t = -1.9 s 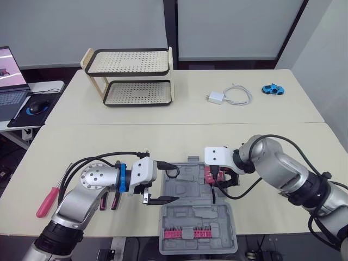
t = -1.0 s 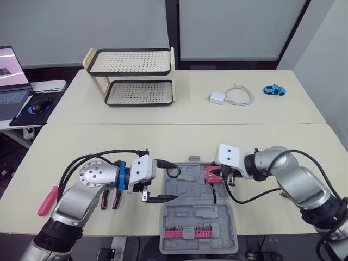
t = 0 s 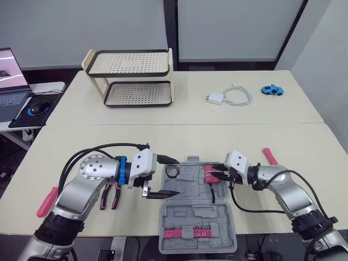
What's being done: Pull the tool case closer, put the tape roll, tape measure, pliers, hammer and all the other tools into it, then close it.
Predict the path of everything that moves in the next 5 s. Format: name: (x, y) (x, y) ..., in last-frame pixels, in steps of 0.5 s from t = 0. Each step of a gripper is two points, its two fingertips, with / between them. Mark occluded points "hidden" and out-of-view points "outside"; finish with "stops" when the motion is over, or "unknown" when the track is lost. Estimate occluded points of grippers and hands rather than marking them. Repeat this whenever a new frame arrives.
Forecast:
left gripper: (179, 162)/(180, 192) (177, 163)/(178, 193) (176, 163)/(177, 193) (178, 162)/(179, 191) (178, 162)/(179, 191) (177, 162)/(178, 190) (152, 158)/(157, 184) (91, 151)/(106, 169) (19, 187)/(36, 205) (15, 192)/(32, 209) (23, 186)/(44, 198)
right gripper: (212, 166)/(210, 173) (209, 167)/(207, 174) (208, 168)/(207, 174) (215, 169)/(213, 175) (216, 169)/(214, 175) (216, 169)/(214, 175) (230, 169)/(228, 175) (265, 169)/(263, 175) (326, 167)/(321, 194) (327, 172)/(324, 200) (313, 157)/(309, 185)

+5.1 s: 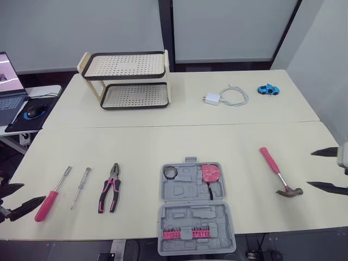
pink and black pliers: (110, 189) (115, 185) (116, 184) (116, 184) (116, 184) (115, 180) (122, 169) (142, 171) (163, 174) (171, 174) (170, 172)
clear tester screwdriver: (82, 187) (87, 182) (88, 181) (88, 181) (88, 181) (88, 181) hidden hidden hidden hidden hidden
left gripper: (24, 184)/(46, 196) (60, 184)/(86, 191) (79, 183)/(105, 187) (93, 182)/(120, 184) (105, 181)/(129, 180) (109, 175)/(122, 176) (121, 162)/(130, 169) (144, 164)/(149, 174) (166, 166)/(167, 180) (175, 166)/(174, 181) (174, 166)/(173, 179)
right gripper: (310, 154)/(306, 182) (252, 145)/(255, 176) (235, 145)/(240, 176) (228, 146)/(233, 178) (223, 148)/(228, 180) (225, 151)/(230, 183) (225, 151)/(228, 183) (211, 154)/(211, 184) (196, 157)/(193, 185) (187, 161)/(184, 183) (183, 166)/(181, 179)

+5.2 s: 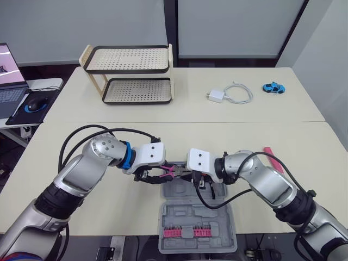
pink and black pliers: (170, 172) (171, 172) (194, 171) (202, 184) (192, 183) (188, 184) (187, 186) stops
left gripper: (174, 165)/(172, 178) (169, 159)/(166, 183) (147, 160)/(142, 189) (144, 172)/(139, 203) (147, 172)/(142, 204) (149, 172)/(144, 205) (150, 174)/(145, 207) (152, 174)/(147, 207) (152, 174)/(148, 206) (150, 174)/(147, 206) (148, 176)/(146, 207)
right gripper: (182, 168)/(179, 177) (184, 171)/(183, 176) (211, 165)/(211, 176) (220, 175)/(220, 186) (207, 177)/(207, 184) (203, 182)/(202, 186) (200, 184)/(200, 188) (201, 183)/(201, 189) (199, 181)/(199, 187) (186, 180)/(187, 184) (181, 180)/(181, 182)

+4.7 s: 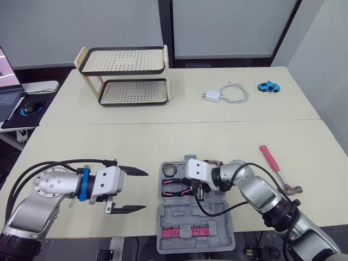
left gripper: (148, 175)/(146, 207) (144, 174)/(144, 204) (136, 170)/(140, 197) (87, 164)/(99, 186) (24, 175)/(41, 192) (14, 189)/(33, 206) (60, 193)/(72, 205) (107, 197)/(112, 204) (150, 201)/(150, 204) (160, 201)/(160, 203) (165, 199)/(165, 201)
right gripper: (181, 180)/(181, 182) (188, 176)/(188, 178) (204, 167)/(204, 170) (266, 176)/(266, 180) (325, 176)/(321, 207) (330, 178)/(328, 206) (301, 186)/(300, 205) (272, 194)/(271, 204) (244, 201)/(244, 203) (235, 201)/(235, 203) (224, 197)/(224, 199)

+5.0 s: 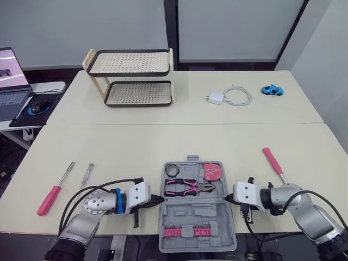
pink tape measure: (213, 172) (214, 171) (219, 168) (218, 163) (217, 159) (216, 157) stops
pink and black pliers: (189, 188) (191, 187) (194, 182) (194, 177) (193, 172) stops
grey tool case: (196, 206) (200, 204) (201, 199) (200, 193) (200, 187) stops
black tape roll: (172, 171) (174, 171) (179, 164) (179, 160) (178, 156) stops
left gripper: (164, 198)/(164, 201) (170, 200)/(170, 201) (173, 191)/(173, 192) (173, 186)/(173, 187) (173, 181)/(173, 182) (173, 179)/(173, 181) (173, 179)/(173, 181) (173, 179)/(172, 181) (173, 179)/(172, 181) (172, 180)/(172, 181) (162, 181)/(162, 183)
right gripper: (223, 197)/(223, 199) (225, 196)/(225, 197) (227, 194)/(227, 195) (226, 188)/(226, 190) (225, 183)/(225, 185) (225, 181)/(225, 183) (226, 182)/(226, 184) (227, 183)/(227, 184) (226, 182)/(226, 184) (223, 179)/(223, 181) (233, 181)/(233, 182)

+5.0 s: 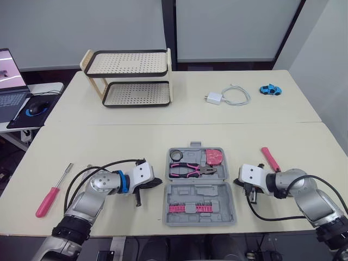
clear tester screwdriver: (83, 184) (83, 184) (83, 184) (83, 184) (83, 184) (83, 184) (81, 184) (81, 184) (85, 183) (93, 186) (106, 191)
left gripper: (162, 181)/(162, 183) (95, 159)/(97, 164) (40, 176)/(57, 182) (11, 187)/(35, 194) (18, 188)/(42, 195) (25, 189)/(49, 196) (51, 182)/(73, 187) (76, 179)/(99, 180) (83, 177)/(102, 178) (95, 179)/(99, 179) (109, 184)/(112, 185)
right gripper: (233, 181)/(233, 182) (278, 173)/(278, 175) (313, 174)/(307, 192) (316, 171)/(309, 199) (272, 160)/(271, 191) (228, 150)/(232, 183) (223, 150)/(227, 183) (219, 151)/(223, 185) stops

